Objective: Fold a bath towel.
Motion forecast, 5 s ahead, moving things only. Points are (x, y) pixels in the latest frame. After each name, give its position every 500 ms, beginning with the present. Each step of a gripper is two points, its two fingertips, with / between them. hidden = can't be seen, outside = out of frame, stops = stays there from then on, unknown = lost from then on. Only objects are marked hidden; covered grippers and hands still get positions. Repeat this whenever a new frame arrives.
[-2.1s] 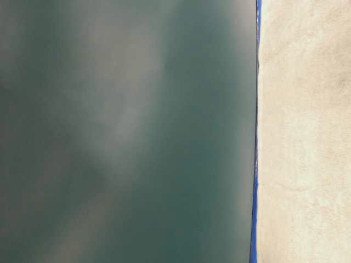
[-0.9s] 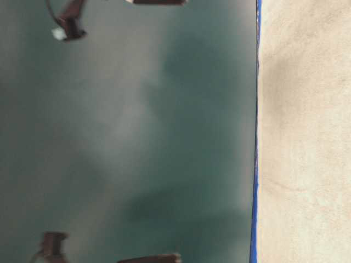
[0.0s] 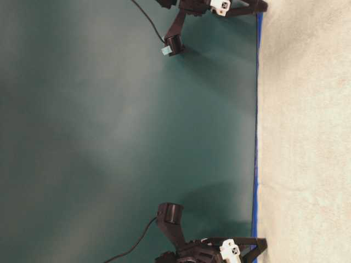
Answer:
pale green bath towel: (305, 131) (305, 131) (304, 131) (285, 131) (302, 131) (334, 136) (346, 147) (347, 154) stops
left gripper: (266, 245)/(265, 239) (266, 244)/(264, 239) (265, 242)/(264, 238) (216, 250)/(214, 246) outside outside outside outside outside outside outside
right gripper: (267, 8)/(267, 4) (264, 5)/(264, 2) (262, 1)/(261, 0) (212, 5)/(211, 2) outside outside outside outside outside outside outside

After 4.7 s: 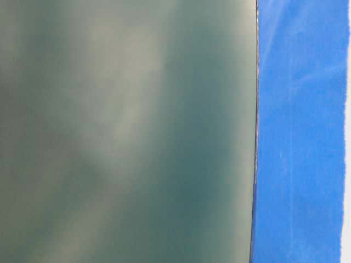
pale green bath towel: (348, 156) (348, 156) (348, 156) (304, 142) (249, 134) (216, 138) (195, 139) (192, 130) (277, 125) (296, 124) (309, 116)
right gripper: outside outside outside outside outside outside (114, 8)/(112, 4) outside outside (221, 50)/(218, 46) (232, 56)/(228, 53)

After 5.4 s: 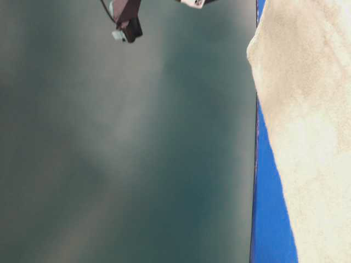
pale green bath towel: (309, 116) (309, 116) (309, 116) (307, 114) (305, 115) (310, 135) (316, 141) (315, 145) (313, 149) stops
right gripper: outside outside (282, 0)/(279, 0) (285, 1)/(282, 0) outside (288, 151)/(284, 145) (317, 202)/(312, 196) (281, 168)/(272, 153) (235, 123)/(221, 99) (230, 96)/(220, 75) (232, 91)/(222, 70)

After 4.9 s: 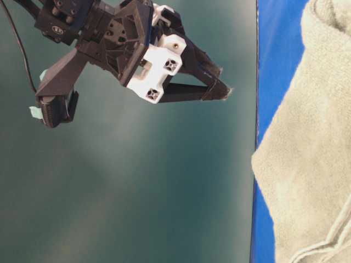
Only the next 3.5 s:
pale green bath towel: (313, 149) (313, 149) (313, 149) (308, 146) (301, 143) (300, 141) stops
left gripper: outside outside outside outside (262, 76)/(257, 61) (267, 75)/(251, 58) (252, 90)/(222, 71) (114, 187)/(102, 178)
right gripper: (231, 91)/(222, 70) (233, 90)/(222, 70) (236, 85)/(224, 67) outside outside outside outside (86, 19)/(93, 12)

